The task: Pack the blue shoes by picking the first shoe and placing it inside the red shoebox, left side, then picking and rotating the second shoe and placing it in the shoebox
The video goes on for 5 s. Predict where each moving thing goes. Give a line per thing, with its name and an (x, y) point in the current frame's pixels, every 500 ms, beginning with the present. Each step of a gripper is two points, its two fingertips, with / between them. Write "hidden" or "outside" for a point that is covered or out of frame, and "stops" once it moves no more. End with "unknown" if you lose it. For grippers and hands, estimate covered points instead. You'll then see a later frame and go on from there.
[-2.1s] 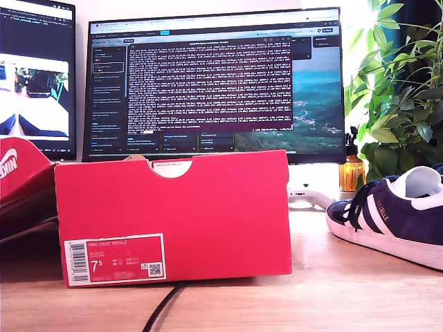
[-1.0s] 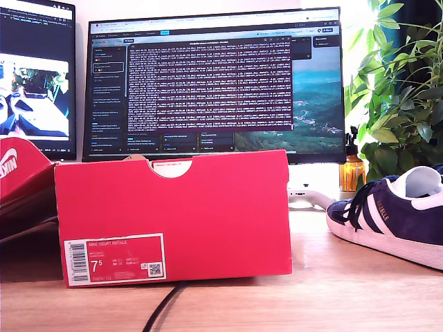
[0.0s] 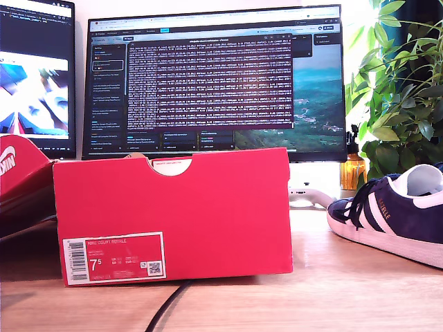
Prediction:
blue sneaker with white stripes: (398, 218) (396, 214) (396, 216) (397, 217) (397, 219) (355, 177) (312, 134) (266, 105) (206, 130) (174, 155) (161, 180)
right gripper: outside outside outside outside (400, 219)/(414, 203) (346, 171)/(361, 162) (292, 123)/(309, 120) (237, 89)/(255, 92) (178, 112)/(195, 117) (149, 138)/(165, 142) (140, 164)/(155, 168)

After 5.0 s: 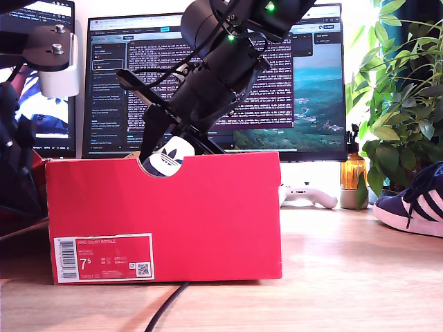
blue sneaker with white stripes: (161, 180) (145, 209) (144, 213) stops
blue sneaker with white stripes: (431, 203) (431, 203) (431, 203) (431, 203) (431, 203) (431, 203) (431, 203) (431, 203) (431, 203) (418, 202) (398, 185)
right gripper: (140, 164)/(155, 168) (123, 142)/(142, 155) (154, 102)/(176, 110) (287, 114)/(316, 114) (365, 98)/(400, 95) (442, 119)/(442, 107) outside outside outside outside outside

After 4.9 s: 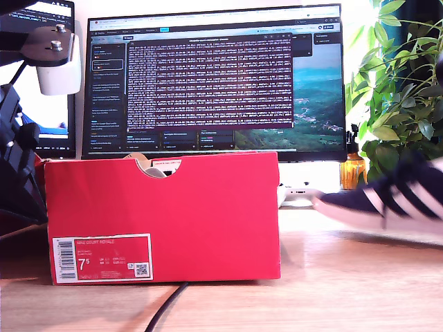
blue sneaker with white stripes: (405, 201) (370, 121) (305, 36) (253, 30) (221, 79) (220, 117) (230, 154) (235, 181) (227, 192) (226, 202) (225, 206)
red shoebox: (153, 216) (153, 216) (156, 216) (157, 216) (158, 216) (162, 216) stops
left gripper: (44, 223)/(47, 219) (44, 224)/(47, 219) (45, 225)/(49, 221) (46, 225)/(50, 221) (47, 226)/(52, 221) (52, 228)/(56, 224) (53, 229)/(57, 224) (53, 229)/(57, 224) (49, 231)/(53, 226) stops
right gripper: outside (426, 104)/(440, 104) (339, 41)/(350, 38) (279, 21)/(287, 21) (246, 55)/(254, 55) (236, 88)/(245, 88) (224, 127)/(233, 127) (224, 154)/(233, 154) (213, 164)/(221, 164) (215, 177)/(225, 175) (218, 166)/(230, 162)

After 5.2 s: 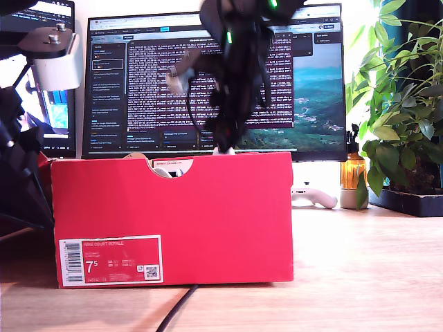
left gripper: (49, 231)/(53, 226) (51, 231)/(55, 226) (49, 205)/(53, 201) (29, 137)/(33, 133) (16, 91)/(19, 88) outside outside outside outside outside outside
right gripper: (220, 155)/(231, 151) (244, 137)/(249, 133) (270, 114)/(274, 113) (318, 87)/(322, 87) (366, 103)/(370, 102) (405, 114)/(410, 113) outside outside outside outside outside

